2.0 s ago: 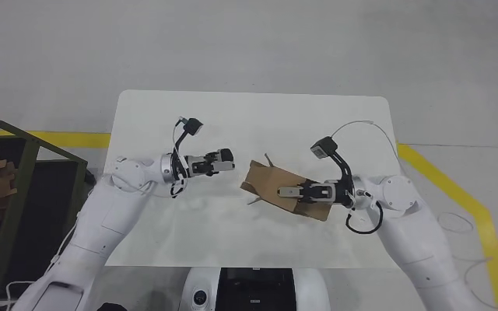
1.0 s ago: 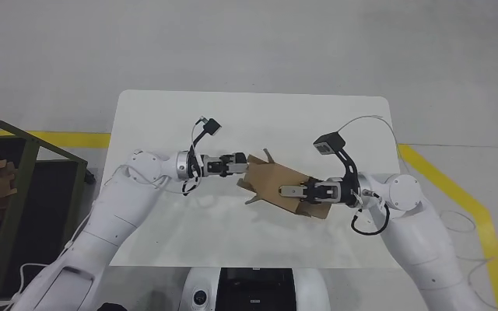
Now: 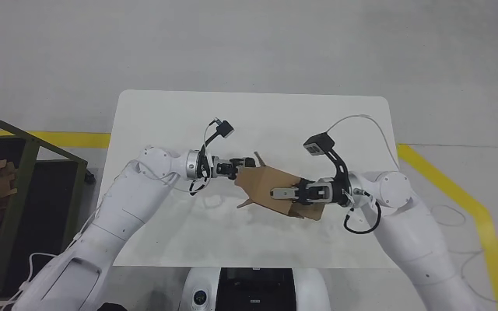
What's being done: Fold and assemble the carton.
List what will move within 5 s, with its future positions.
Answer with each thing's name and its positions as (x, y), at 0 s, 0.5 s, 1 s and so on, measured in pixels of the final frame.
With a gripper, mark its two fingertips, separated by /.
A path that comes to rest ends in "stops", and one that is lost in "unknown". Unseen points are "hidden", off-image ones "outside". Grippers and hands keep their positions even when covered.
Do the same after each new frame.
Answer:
brown cardboard carton: (278, 190) (279, 188) (289, 176) (292, 176) (294, 173) stops
robot's left gripper: (255, 168)/(257, 173) (255, 167)/(258, 172) (249, 165)/(250, 171) (239, 151)/(239, 176) (234, 146)/(235, 181) (228, 133)/(235, 171) (226, 124)/(237, 165) (237, 137)/(244, 182) (240, 144)/(238, 196) (250, 144)/(241, 200) (250, 144)/(243, 200)
robot's right gripper: (271, 193)/(270, 193) (270, 192)/(270, 192) (287, 171)/(287, 171) (289, 174)/(288, 174) (292, 165)/(292, 166) stops

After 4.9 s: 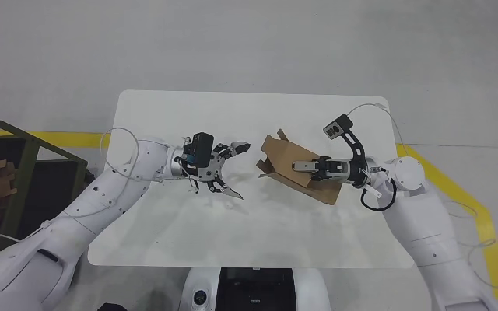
brown cardboard carton: (296, 169) (292, 172) (291, 176) (290, 178) (289, 181) (289, 185) (289, 189) stops
robot's left gripper: (250, 144)/(241, 200) (257, 155)/(246, 210) (268, 162)/(251, 216) (271, 162)/(253, 217) (272, 161)/(253, 217) (273, 169)/(260, 208) (270, 168)/(258, 208) (270, 170)/(259, 207) (271, 172)/(258, 211) (270, 174)/(261, 202) (271, 178)/(263, 203)
robot's right gripper: (292, 166)/(292, 166) (287, 169)/(287, 170) (285, 174)/(284, 174) (281, 178)/(281, 178) (280, 181)/(280, 181) (279, 185)/(279, 185) (281, 190)/(281, 190) (281, 197)/(281, 197) stops

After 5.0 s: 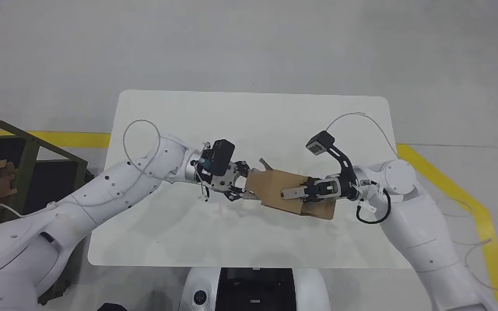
brown cardboard carton: (289, 193) (289, 193) (289, 192) (291, 190) (286, 197) (277, 205) (282, 197) (281, 197) (283, 195) (288, 190) (289, 188)
robot's left gripper: (271, 178)/(263, 203) (271, 181)/(264, 202) (273, 181)/(266, 203) (258, 158)/(253, 185) (239, 121)/(238, 176) (245, 122)/(247, 172) (254, 130)/(252, 182) (261, 136)/(257, 189) (263, 135)/(259, 188) (253, 133)/(249, 187) (259, 139)/(254, 194)
robot's right gripper: (281, 195)/(281, 195) (280, 194)/(280, 194) (281, 192)/(281, 192) (284, 188)/(284, 188) (278, 199)/(278, 199) (268, 210)/(267, 210) (272, 200)/(272, 200) (272, 201)/(272, 201) (272, 199)/(272, 199) (282, 188)/(282, 188) (276, 191)/(276, 191)

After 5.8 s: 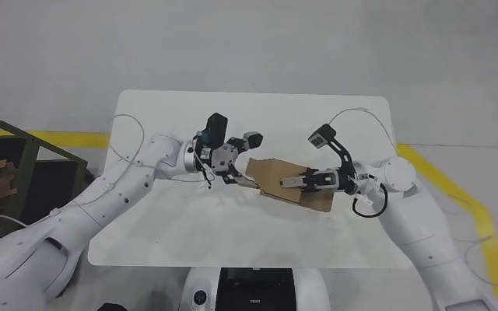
robot's left gripper: (262, 137)/(257, 190) (249, 127)/(245, 182) (249, 116)/(254, 170) (245, 113)/(252, 164) (247, 119)/(250, 168) (252, 120)/(255, 168) (247, 114)/(250, 163) (254, 117)/(256, 165) (242, 106)/(245, 153) (256, 124)/(258, 167) (265, 125)/(265, 171)
robot's right gripper: (280, 183)/(280, 183) (286, 172)/(286, 172) (277, 176)/(277, 176) (279, 174)/(279, 174) (278, 177)/(278, 177) (276, 176)/(275, 176) (274, 179)/(274, 179) (272, 184)/(272, 184) stops

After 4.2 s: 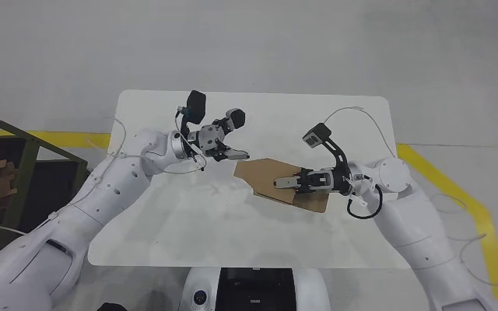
brown cardboard carton: (283, 184) (282, 184) (282, 184) (283, 183) (284, 182) (286, 186) (289, 186) (288, 187) (287, 186) (280, 187) (271, 187)
robot's left gripper: (244, 114)/(248, 158) (261, 126)/(262, 171) (263, 124)/(264, 169) (233, 106)/(237, 152) (246, 119)/(247, 166) (252, 123)/(253, 169) (258, 132)/(258, 177) (265, 134)/(264, 181) (259, 128)/(260, 174) (231, 120)/(235, 167) (207, 135)/(212, 183)
robot's right gripper: (274, 183)/(274, 183) (273, 183)/(273, 183) (272, 183)/(272, 183) (276, 178)/(276, 178) (274, 180)/(274, 180) (274, 185)/(274, 185) (274, 183)/(274, 184) (271, 185)/(271, 185) (271, 184)/(271, 184) (260, 186)/(260, 186) (242, 189)/(242, 189)

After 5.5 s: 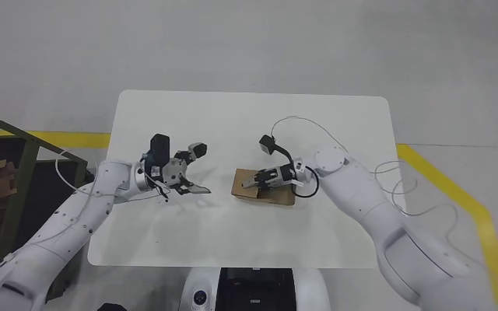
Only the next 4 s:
robot's left gripper: (206, 145)/(210, 194) (210, 146)/(213, 195) (216, 154)/(217, 202) (227, 159)/(229, 203) (235, 155)/(241, 197) (236, 155)/(239, 198) (240, 157)/(243, 200) stops
robot's right gripper: (242, 185)/(242, 185) (242, 177)/(249, 187) (258, 171)/(257, 178) (280, 181)/(276, 180) (292, 185)/(284, 183) (291, 179)/(283, 181) (291, 171)/(281, 175) (287, 171)/(280, 175) (279, 172)/(279, 172)

